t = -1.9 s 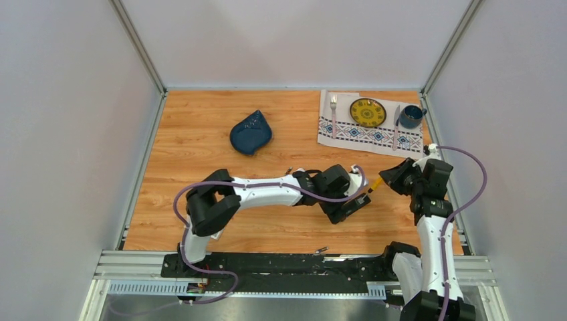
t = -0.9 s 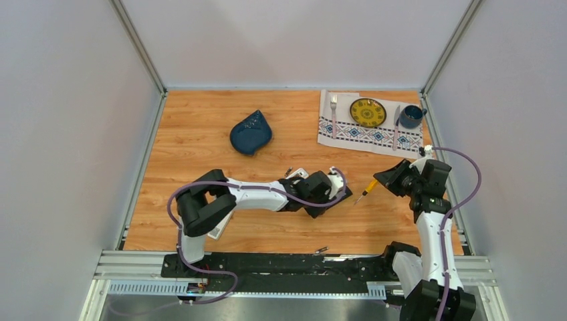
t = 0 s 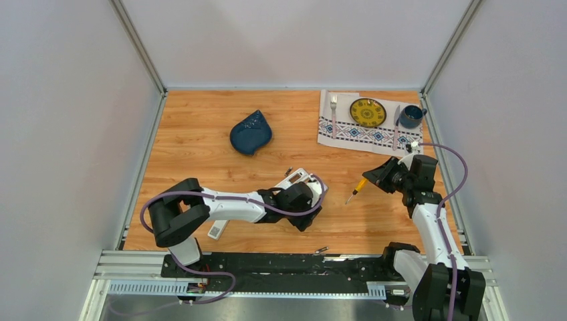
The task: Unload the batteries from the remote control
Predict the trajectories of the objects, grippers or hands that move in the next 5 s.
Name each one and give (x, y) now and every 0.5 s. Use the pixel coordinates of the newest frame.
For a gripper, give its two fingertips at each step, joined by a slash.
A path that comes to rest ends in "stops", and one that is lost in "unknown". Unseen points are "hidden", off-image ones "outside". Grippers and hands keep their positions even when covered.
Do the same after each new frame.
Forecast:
yellow-handled screwdriver: (358, 188) (360, 188) (360, 189) (360, 189) (360, 189) (358, 189) (349, 190) (339, 185) (334, 185) (332, 186) (330, 186)
black remote control: hidden hidden (319, 205) (319, 203) (319, 199) (319, 202) (315, 211) (312, 217) stops
orange battery: hidden hidden (329, 208) (328, 205) (327, 193) (329, 193) hidden (321, 207) stops
orange battery: hidden hidden (328, 210) (327, 207) (328, 195) hidden hidden hidden hidden hidden hidden
robot's left gripper: (301, 214)/(311, 224) (337, 218)/(345, 230) (313, 197)/(321, 213) (305, 190)/(312, 204) (297, 199)/(303, 213) (303, 198)/(307, 207) (299, 209)/(304, 217) (291, 217)/(299, 229) stops
robot's right gripper: (365, 174)/(366, 175) (366, 175)/(367, 176) (366, 174)/(368, 176) (366, 174)/(368, 176) (366, 175)/(368, 176) (366, 175)/(367, 176) (360, 175)/(362, 176) (342, 169)/(343, 170) (338, 169)/(340, 169) (333, 173)/(335, 173) (331, 172)/(333, 172)

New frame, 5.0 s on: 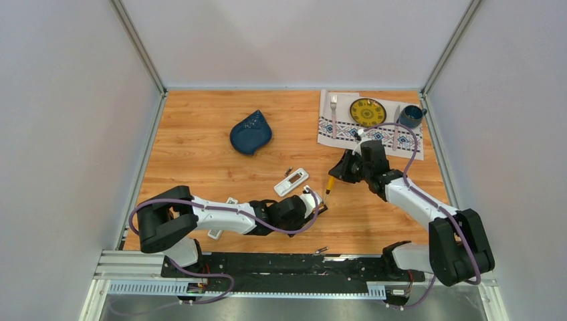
robot's right gripper: (331, 172)/(333, 173) (330, 173)/(332, 173) (330, 173)/(331, 173) (330, 173)/(332, 173) (324, 183)/(326, 184) (328, 176)/(330, 176) (338, 168)/(340, 169) (336, 171)/(338, 172) (328, 174)/(330, 174) (323, 175)/(325, 175) (319, 174)/(321, 174)

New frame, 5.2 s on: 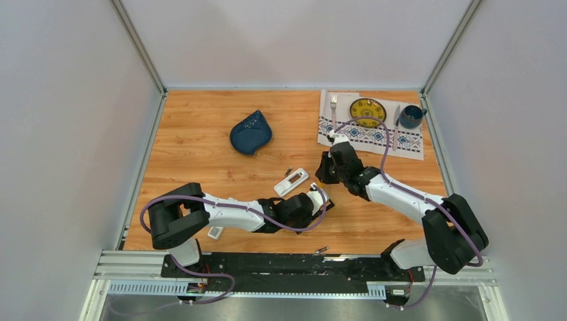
yellow-handled screwdriver: hidden hidden (342, 184) (337, 184) (331, 184) (332, 183) (334, 183) (334, 184) (331, 185) (328, 186) (324, 185)
robot's right gripper: (319, 174)/(321, 174) (329, 171)/(331, 171) (340, 166)/(343, 165) (336, 167)/(338, 167) (332, 167)/(334, 167) (334, 164)/(337, 165) (335, 166)/(338, 166) (337, 166)/(339, 166) (334, 167)/(337, 167) (324, 171)/(327, 171) (322, 171)/(324, 171)

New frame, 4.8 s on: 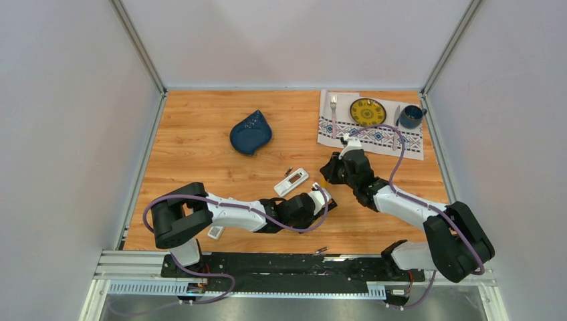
yellow-handled screwdriver: (324, 185) (322, 185) (327, 188) (327, 188) (338, 181) (344, 182) (343, 184) (343, 186) stops
black remote control: (320, 215) (320, 215) (320, 215) (320, 215) (304, 198) (287, 172) (277, 175) stops
robot's left gripper: (303, 215)/(309, 223) (303, 215)/(309, 223) (302, 215)/(309, 223) (302, 214)/(309, 222) (288, 203)/(295, 210) (270, 177)/(279, 183) (264, 179)/(272, 184) (265, 175)/(275, 182) (260, 161)/(273, 169) (229, 159)/(252, 168) (216, 188)/(239, 192)
robot's right gripper: (322, 171)/(324, 171) (321, 171)/(323, 171) (323, 178)/(325, 178) (324, 177)/(326, 177) (345, 159)/(347, 159) (347, 165)/(349, 166) (346, 167)/(348, 168) (346, 170)/(348, 170) stops

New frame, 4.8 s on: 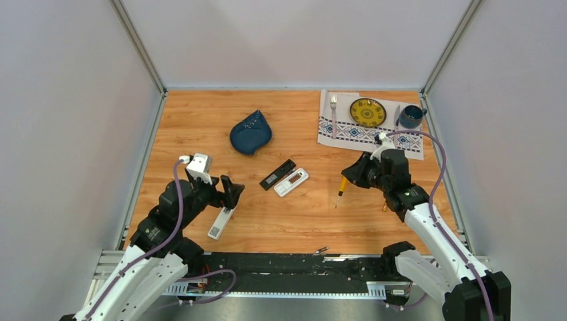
yellow-handled screwdriver: (341, 189) (340, 189) (340, 190) (341, 191) (347, 190) (356, 191) (359, 193) (357, 193) (354, 192) (344, 185) (334, 179)
long white remote control: (222, 218) (222, 218) (224, 219) (228, 220) (258, 195) (297, 194) (309, 201) (308, 203) stops
robot's left gripper: (220, 178)/(243, 184) (216, 196)/(240, 198) (219, 212)/(242, 214) (226, 218)/(231, 218) (248, 181)/(256, 184) (307, 192)/(313, 198) (306, 198)/(313, 206) (294, 199)/(303, 211) (291, 206)/(299, 214) (292, 208)/(298, 215) (292, 211)/(298, 218)
robot's right gripper: (344, 172)/(346, 172) (342, 171)/(344, 172) (342, 174)/(344, 174) (343, 175)/(345, 175) (348, 173)/(350, 173) (364, 175)/(366, 176) (363, 177)/(365, 178) (360, 178)/(362, 179) (358, 176)/(360, 177) (352, 174)/(354, 175) (335, 162)/(337, 163)

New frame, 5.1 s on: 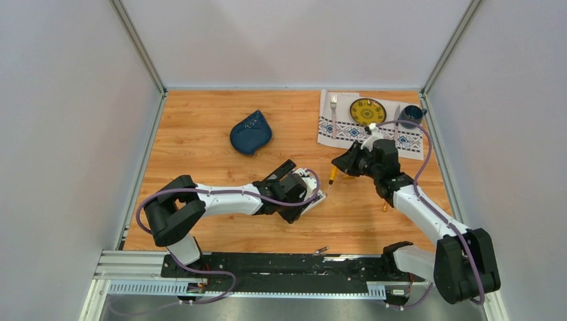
robot's right gripper: (334, 161)/(336, 161) (332, 160)/(334, 161) (328, 161)/(330, 162) (326, 162)/(328, 163) (323, 162)/(325, 162) (314, 164)/(315, 165) (316, 168)/(318, 169) (326, 160)/(328, 161) (330, 161)/(332, 162) (321, 165)/(323, 165) (319, 164)/(321, 164)

